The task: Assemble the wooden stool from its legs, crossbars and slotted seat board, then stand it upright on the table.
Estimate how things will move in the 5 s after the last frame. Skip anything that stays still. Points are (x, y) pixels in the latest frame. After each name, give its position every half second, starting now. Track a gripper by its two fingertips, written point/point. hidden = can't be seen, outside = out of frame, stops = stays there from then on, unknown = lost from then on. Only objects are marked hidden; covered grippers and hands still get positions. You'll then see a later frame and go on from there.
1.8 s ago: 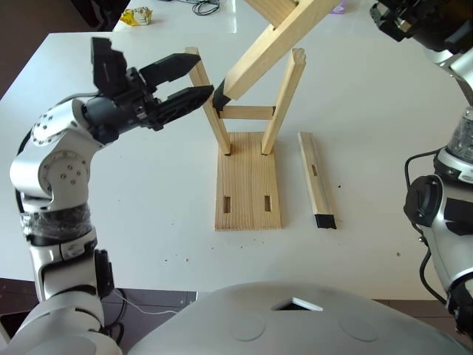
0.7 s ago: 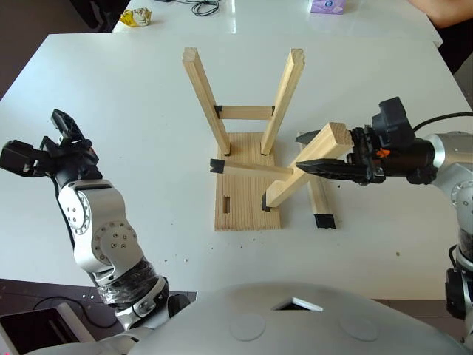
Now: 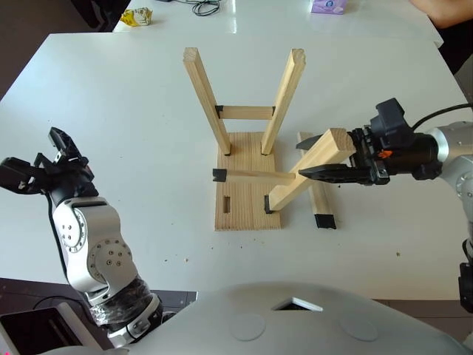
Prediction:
wooden seat board with two braced legs: (246, 148) (247, 145) (243, 138) (241, 134) (241, 132) stops
wooden leg with crossbar: (296, 170) (294, 166) (282, 164) (275, 162) (274, 159) (274, 156) stops
slotted wooden leg with black tip: (316, 178) (316, 178) (316, 178) (316, 178) (316, 178) (316, 178) (316, 178) (316, 178) (317, 178) (318, 172) (317, 164)
left gripper: (39, 153)/(52, 127) (44, 152)/(58, 127) (53, 144)/(70, 120) (57, 143)/(74, 119) (52, 151)/(68, 127) (48, 160)/(61, 136) (38, 178)/(50, 152) (32, 187)/(43, 160) (35, 197)/(46, 171) (39, 191)/(51, 165) (43, 180)/(56, 154)
right gripper: (296, 146)/(299, 172) (296, 142)/(298, 167) (280, 144)/(283, 169) (279, 144)/(278, 169) (298, 140)/(288, 163) (317, 136)/(298, 158) (326, 149)/(301, 164) (325, 166)/(298, 176) (335, 183)/(311, 195) (336, 185)/(316, 194) (333, 182)/(319, 187)

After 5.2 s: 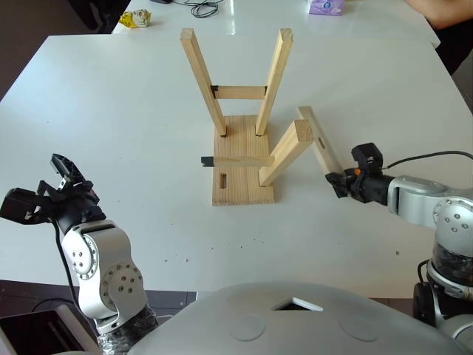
slotted wooden leg with black tip: (324, 151) (343, 43) hidden hidden hidden hidden (305, 1) (297, 2) (274, 8) (230, 27) (175, 54)
left gripper: (41, 180)/(53, 154) (41, 148)/(52, 122) (53, 35)/(64, 11) outside outside outside outside outside outside outside (168, 16)/(171, 38)
right gripper: (338, 172)/(325, 176) (350, 49)/(339, 51) outside outside outside (322, 1)/(331, 0) (317, 12)/(332, 7) (312, 25)/(330, 17) (310, 23)/(331, 24) (348, 16)/(360, 21) (410, 10)/(406, 13)

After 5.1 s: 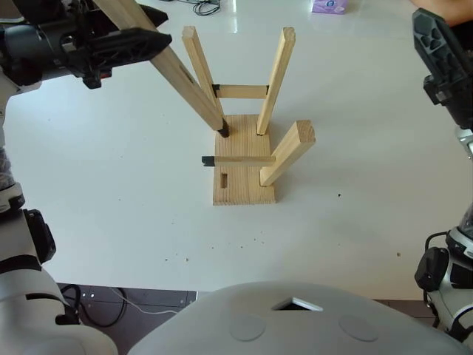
wooden seat board with two braced legs: (241, 128) (241, 128) (243, 130) (253, 129) (256, 128) (256, 128) (256, 128) (256, 126) (256, 115) stops
wooden leg with crossbar: (273, 155) (273, 155) (285, 155) (312, 141) (319, 138) (319, 138) (319, 138) (316, 136) (305, 130) (293, 132) (293, 133)
slotted wooden leg with black tip: (164, 59) (168, 116) (182, 148) (194, 167) (200, 167) (203, 161) (206, 158) (209, 160) (205, 148) (198, 139) (202, 139)
left gripper: (168, 16)/(171, 38) (176, 87)/(180, 109) (188, 123)/(195, 146) (192, 148)/(198, 171) (197, 149)/(203, 171) (203, 143)/(210, 166) (206, 141)/(213, 161) (209, 144)/(216, 166) (207, 132)/(213, 154) (204, 124)/(207, 146) (209, 124)/(211, 147)
right gripper: (423, 9)/(415, 12) (420, 11)/(410, 14) (409, 2)/(401, 3) (405, 0)/(398, 0) (416, 36)/(399, 35) (431, 82)/(401, 78) (400, 114)/(365, 113) (394, 115)/(360, 113) (382, 114)/(347, 112) (372, 125)/(337, 118) (364, 118)/(330, 116)

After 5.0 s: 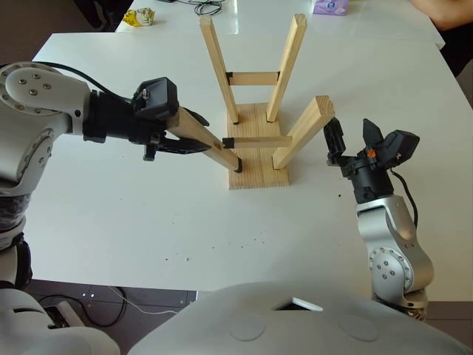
wooden seat board with two braced legs: (255, 114) (261, 114) (268, 113) (267, 113) (270, 115) (276, 118) (275, 118) (272, 116) (276, 114) (286, 112) (280, 112)
wooden leg with crossbar: (293, 133) (297, 133) (302, 133) (301, 134) (303, 137) (306, 142) (305, 140) (308, 135) (318, 132) (332, 130) (324, 129)
slotted wooden leg with black tip: (202, 139) (208, 136) (214, 134) (213, 130) (215, 129) (220, 133) (223, 133) (229, 135) (239, 135) (253, 135) (246, 135)
left gripper: (209, 124)/(211, 147) (216, 123)/(217, 146) (222, 121)/(223, 144) (222, 116)/(221, 137) (225, 115)/(223, 137) (230, 119)/(227, 141) (234, 120)/(231, 141) (237, 120)/(238, 141) (248, 120)/(252, 141) (265, 121)/(271, 141) (256, 119)/(262, 141)
right gripper: (364, 118)/(330, 116) (369, 105)/(332, 101) (373, 92)/(334, 85) (370, 94)/(331, 87) (365, 99)/(327, 92) (369, 98)/(330, 91) (373, 94)/(330, 88) (386, 89)/(337, 83) (408, 88)/(357, 84) (436, 91)/(384, 89) (395, 100)/(356, 109)

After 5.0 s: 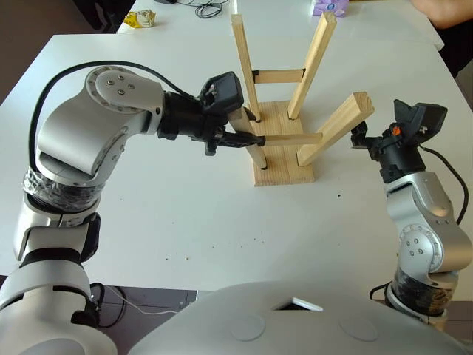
wooden seat board with two braced legs: (280, 112) (278, 109) (270, 106) (266, 108) (263, 110) (262, 110) (262, 109) (265, 111) (268, 115) (272, 117) (277, 118)
wooden leg with crossbar: (324, 129) (321, 124) (310, 124) (306, 125) (302, 125) (301, 126) (300, 126) (304, 130) (309, 135) (315, 139) (320, 139)
slotted wooden leg with black tip: (246, 135) (245, 131) (232, 124) (228, 126) (225, 128) (223, 128) (222, 127) (225, 131) (228, 136) (233, 138) (239, 137)
left gripper: (256, 119)/(262, 141) (254, 114)/(261, 135) (241, 106)/(256, 135) (238, 104)/(257, 132) (235, 102)/(258, 130) (233, 98)/(257, 123) (230, 93)/(256, 111) (232, 94)/(256, 109) (236, 98)/(256, 110) (241, 99)/(259, 110) (245, 98)/(264, 106)
right gripper: (395, 100)/(356, 109) (389, 105)/(349, 111) (366, 104)/(332, 118) (360, 96)/(331, 115) (355, 89)/(329, 111) (360, 60)/(340, 75) (374, 15)/(358, 17) (338, 34)/(327, 35) (290, 68)/(282, 70) (263, 95)/(258, 98) (270, 110)/(265, 113)

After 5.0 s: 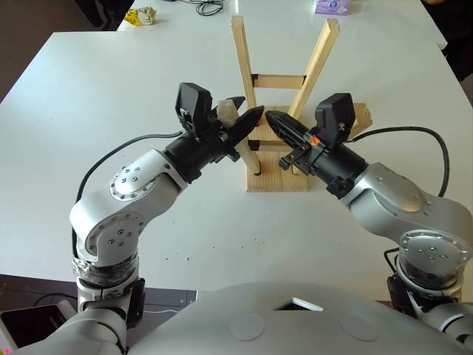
wooden seat board with two braced legs: (277, 118) (279, 117) (280, 116) (277, 115) (274, 113) (277, 116) (288, 125) (299, 134) (302, 136) (301, 136) (298, 135)
wooden leg with crossbar: (320, 139) (323, 138) (324, 137) (319, 136) (314, 136) (311, 141) (312, 155) (312, 169) stops
left gripper: (245, 98)/(264, 106) (250, 96)/(269, 105) (252, 95)/(271, 104) (244, 95)/(264, 103) (237, 94)/(256, 101) (232, 95)/(251, 101) (233, 98)/(251, 103) (233, 101)/(251, 105) (219, 96)/(249, 104) (182, 61)/(220, 75) (194, 105)/(214, 123)
right gripper: (270, 110)/(265, 113) (276, 102)/(271, 105) (287, 93)/(282, 96) (316, 84)/(311, 86) (345, 74)/(339, 77) (359, 70)/(353, 72) (351, 72)/(345, 74) (343, 74)/(337, 76) (347, 56)/(341, 59) (425, 28)/(418, 30) (370, 80)/(363, 83)

